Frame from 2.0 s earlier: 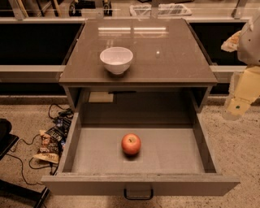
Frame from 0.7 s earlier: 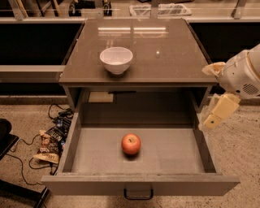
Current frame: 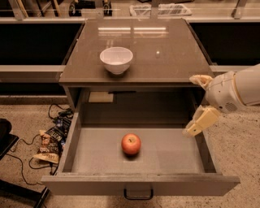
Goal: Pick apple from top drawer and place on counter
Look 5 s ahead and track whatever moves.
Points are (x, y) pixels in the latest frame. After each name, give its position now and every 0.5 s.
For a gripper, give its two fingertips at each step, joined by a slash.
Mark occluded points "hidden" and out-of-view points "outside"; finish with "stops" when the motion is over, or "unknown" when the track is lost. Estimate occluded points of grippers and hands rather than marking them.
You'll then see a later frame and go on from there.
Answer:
red apple: (131, 144) (131, 144) (131, 144) (131, 144) (131, 144) (131, 144) (131, 144) (130, 144) (128, 143) (129, 126) (130, 108)
robot gripper: (186, 134)/(190, 79) (182, 136)/(187, 82) (170, 144)/(175, 90) (155, 152)/(160, 101) (143, 157)/(149, 109) (137, 160)/(144, 115) (131, 162)/(139, 119) (127, 160)/(133, 127) (122, 154)/(127, 131) (124, 137)/(128, 114) (126, 121)/(129, 98)

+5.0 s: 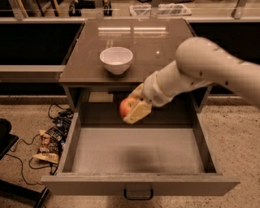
red apple: (130, 108) (134, 83) (137, 57) (141, 33) (143, 22) (140, 19) (136, 16) (135, 29) (132, 37) (130, 40) (130, 40)
robot gripper: (126, 121)/(129, 98) (128, 93)/(132, 74) (130, 65)/(135, 50) (133, 39)/(140, 26) (133, 28)/(141, 16) (129, 22)/(143, 13) (126, 17)/(145, 11) (124, 29)/(145, 25) (122, 37)/(142, 35) (120, 41)/(140, 38) (119, 41)/(140, 39)

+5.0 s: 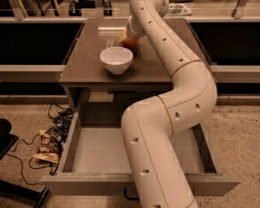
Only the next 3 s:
robot gripper: (119, 41)/(140, 39) (120, 42)/(140, 40) (121, 43)/(141, 41) (114, 44)/(153, 43) (111, 44)/(158, 43) (126, 36)/(169, 34) (145, 27)/(191, 28)

